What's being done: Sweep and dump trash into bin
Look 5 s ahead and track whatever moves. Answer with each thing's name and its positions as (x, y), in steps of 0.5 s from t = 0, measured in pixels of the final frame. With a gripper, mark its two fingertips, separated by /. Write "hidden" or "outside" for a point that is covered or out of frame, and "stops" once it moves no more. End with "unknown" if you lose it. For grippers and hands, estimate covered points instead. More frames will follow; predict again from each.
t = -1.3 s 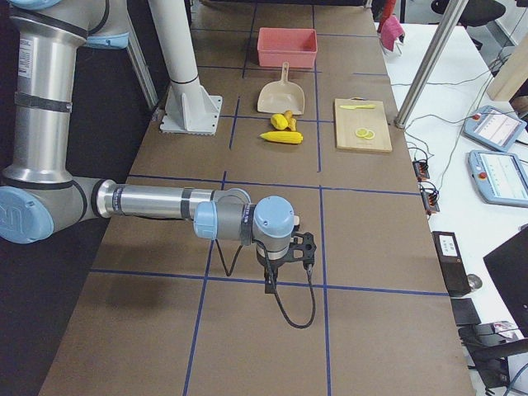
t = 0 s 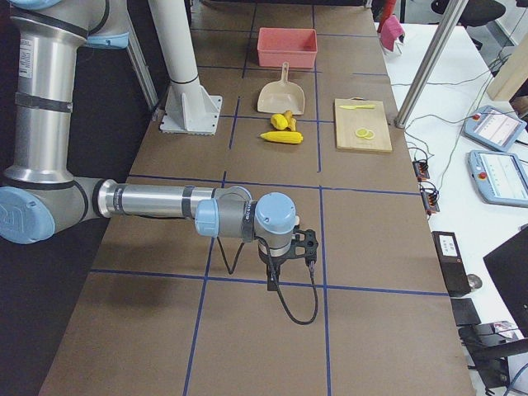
robot's left gripper: outside outside outside/(298, 2) (309, 7)/(298, 12) (304, 24)/(290, 27) (302, 34)/(285, 36) (301, 48)/(283, 50) (298, 56)/(281, 57) stops
robot's right gripper: (274, 254)/(273, 283) (276, 252)/(274, 282) (279, 250)/(277, 279) (284, 246)/(284, 276) (287, 242)/(287, 271) (295, 221)/(297, 248) (296, 204)/(296, 230) (295, 195)/(293, 220) (278, 192)/(273, 215) (257, 197)/(251, 217) (247, 204)/(241, 223)

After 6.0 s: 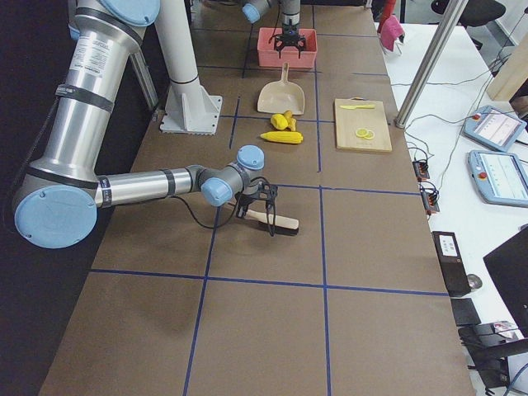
beige hand brush with black bristles: (267, 220) (273, 207) (279, 193) (283, 184) (288, 175) (292, 165) (291, 159) (285, 157) (279, 155) (277, 152) (275, 148)
beige dustpan: (281, 95) (281, 95) (281, 95) (281, 95) (281, 95) (281, 95) (283, 95) (288, 93) (292, 91) (289, 93) (285, 95)
robot's left gripper: (297, 58)/(280, 58) (296, 59)/(279, 59) (290, 66)/(273, 65) (289, 72)/(272, 70) (291, 76)/(275, 74) (290, 78)/(275, 76) (286, 79)/(280, 79) (291, 76)/(285, 76) (294, 72)/(289, 72) (291, 72)/(285, 72) (286, 74)/(281, 73)
robot's right gripper: (244, 212)/(242, 217) (246, 200)/(245, 205) (255, 185)/(254, 191) (262, 172)/(260, 177) (266, 164)/(264, 169) (268, 160)/(267, 165) (270, 153)/(268, 158) (260, 153)/(259, 157) (258, 150)/(257, 154) (255, 147)/(254, 151) (251, 147)/(250, 151)

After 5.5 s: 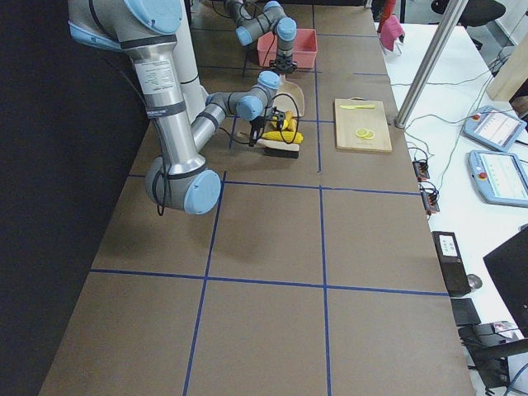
beige hand brush with black bristles: (273, 145) (273, 136) (273, 128) (274, 120) (277, 116) (289, 109) (301, 108) (310, 115) (319, 125) (322, 136) (322, 149)
beige dustpan: (282, 97) (283, 101) (283, 105) (284, 109) (282, 110) (284, 107) (291, 95) (303, 68) (309, 35) (310, 19) (307, 12)
yellow corn cob: (282, 137) (282, 129) (283, 122) (283, 115) (285, 115) (284, 114) (291, 103) (305, 74) (311, 38) (311, 20) (308, 14)
yellow toy potato: (279, 121) (277, 117) (275, 113) (273, 110) (274, 109) (272, 106) (271, 105) hidden (295, 26) (294, 22) (293, 15)
tan ginger root: (290, 120) (289, 116) (287, 112) (286, 109) (286, 109) (285, 106) (284, 104) hidden (305, 21) (304, 17) (301, 11)
robot's left gripper: (284, 76)/(278, 76) (285, 79)/(279, 78) (287, 84)/(281, 83) (286, 88)/(280, 88) (287, 95)/(281, 95) (285, 97)/(279, 97) (289, 88)/(283, 88) (297, 64)/(291, 64) (299, 32)/(293, 33) (296, 5)/(291, 7) outside
robot's right gripper: (251, 142)/(251, 146) (252, 131)/(251, 135) (252, 124)/(252, 128) (252, 115)/(252, 119) (256, 111)/(256, 115) (266, 103)/(265, 108) (278, 99)/(277, 104) (288, 106)/(286, 111) (296, 115)/(294, 120) (299, 130)/(298, 136) (298, 149)/(297, 154)

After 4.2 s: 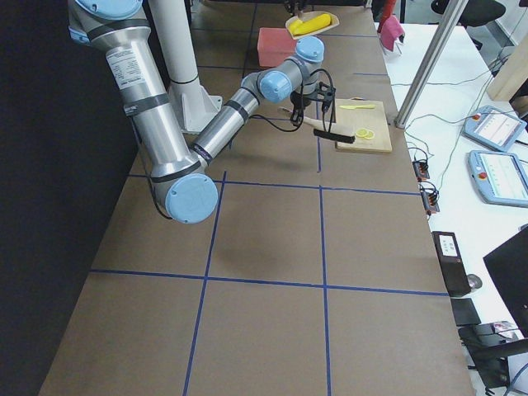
beige hand brush with black bristles: (323, 129) (322, 141) (321, 154) (321, 166) (314, 178) (306, 190) (297, 200) (287, 207) (277, 213) (270, 219) (272, 222)
beige dustpan: (311, 22) (309, 16) (306, 10) (304, 4) (299, 9) (294, 13) stops
yellow corn cob: (313, 24) (309, 18) (306, 12) (303, 5) (299, 13) (296, 19) hidden hidden hidden hidden hidden
yellow toy potato: (295, 26) (294, 19) (292, 12) (291, 5) (286, 11) (281, 20) (276, 34) hidden hidden hidden hidden
tan ginger root: (305, 21) (303, 15) (300, 8) (297, 1) (294, 6) (291, 18) (286, 47) stops
robot's left gripper: (298, 19)/(292, 20) (293, 1)/(288, 2) outside outside outside outside outside outside outside outside outside
robot's right gripper: (298, 120)/(296, 125) (299, 138)/(298, 144) (297, 154)/(296, 160) (294, 164)/(293, 170) (289, 172)/(288, 178) (278, 186)/(277, 192) (270, 193)/(269, 199) (263, 192)/(262, 198) (253, 200)/(252, 206) (243, 214)/(242, 220) (245, 216)/(245, 221)

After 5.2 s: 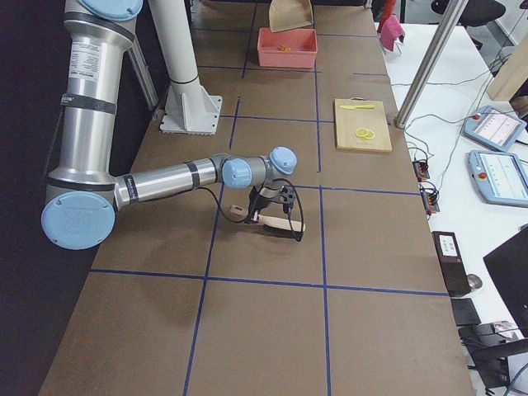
beige dustpan: (290, 12) (290, 12) (291, 14) (293, 17) (294, 29) (294, 47) (293, 64) (289, 77) (287, 86) (286, 91) (284, 94)
robot's left gripper: outside outside outside outside outside/(288, 1) (299, 27)/(293, 28) (296, 47)/(290, 47) (291, 64)/(285, 63) (290, 69)/(284, 69) (289, 74)/(283, 73) (287, 76)/(282, 75)
robot's right gripper: (248, 216)/(247, 222) (249, 221)/(248, 227) (250, 218)/(248, 231) (256, 207)/(254, 228) (276, 201)/(273, 222) (287, 198)/(284, 220) (292, 196)/(290, 219) stops

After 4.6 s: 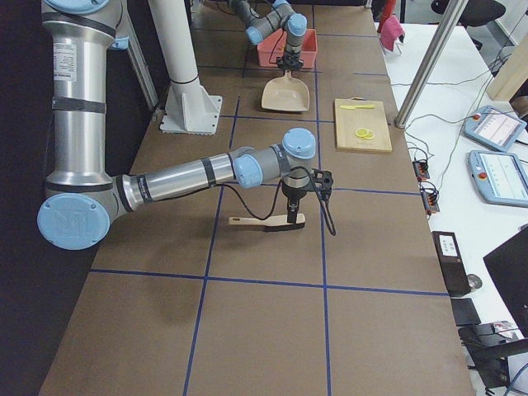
robot's left gripper: (289, 74)/(283, 74) (287, 76)/(281, 75) (288, 77)/(276, 75) (292, 73)/(276, 71) (301, 51)/(284, 54) (311, 22)/(296, 29) outside/(303, 9) outside/(303, 2) outside/(300, 0) outside/(299, 0) outside
robot's right gripper: (294, 198)/(292, 221) (294, 198)/(291, 221) (294, 199)/(292, 222) (294, 199)/(292, 222) (295, 198)/(293, 221) (297, 195)/(295, 218) (302, 195)/(302, 219) (301, 218)/(304, 244) (286, 242)/(288, 270) (283, 246)/(283, 275) (282, 246)/(282, 275)

